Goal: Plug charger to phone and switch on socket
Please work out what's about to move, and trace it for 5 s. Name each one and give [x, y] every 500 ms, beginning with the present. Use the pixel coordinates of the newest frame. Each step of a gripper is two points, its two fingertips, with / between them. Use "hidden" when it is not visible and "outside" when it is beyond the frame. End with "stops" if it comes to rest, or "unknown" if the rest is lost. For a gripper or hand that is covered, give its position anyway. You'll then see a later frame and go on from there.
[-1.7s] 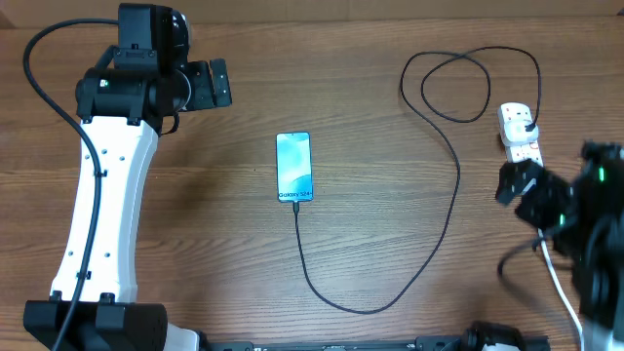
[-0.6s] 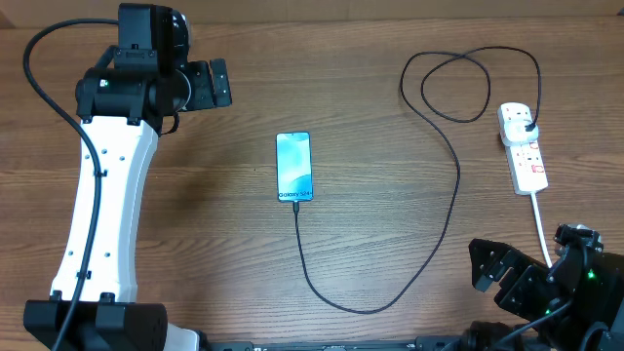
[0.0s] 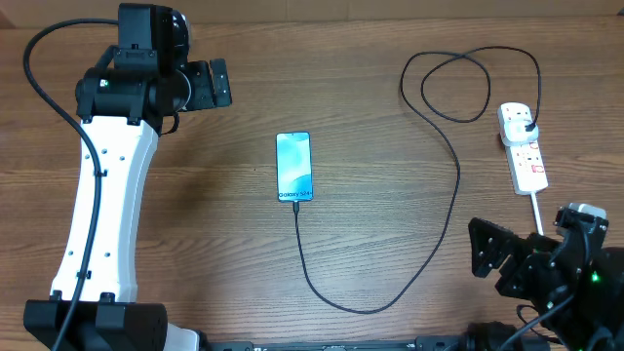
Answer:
robot's right gripper: [473, 223]/[527, 234] [452, 225]/[506, 215] [436, 207]/[487, 192] [428, 203]/[477, 188] [425, 207]/[474, 191] [428, 205]/[477, 191] stops

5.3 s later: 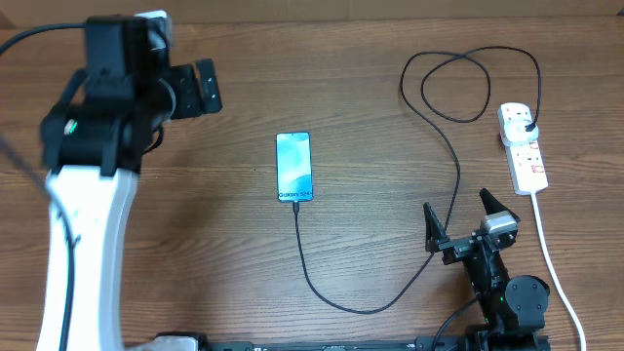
robot's left gripper: [150, 87]/[210, 78] [91, 110]/[169, 102] [66, 153]/[151, 146] [104, 228]/[178, 220] [117, 231]/[184, 222] [130, 202]/[190, 194] [138, 197]/[196, 191] [135, 197]/[192, 189] [143, 200]/[196, 191] [153, 210]/[205, 203] [156, 208]/[210, 204]

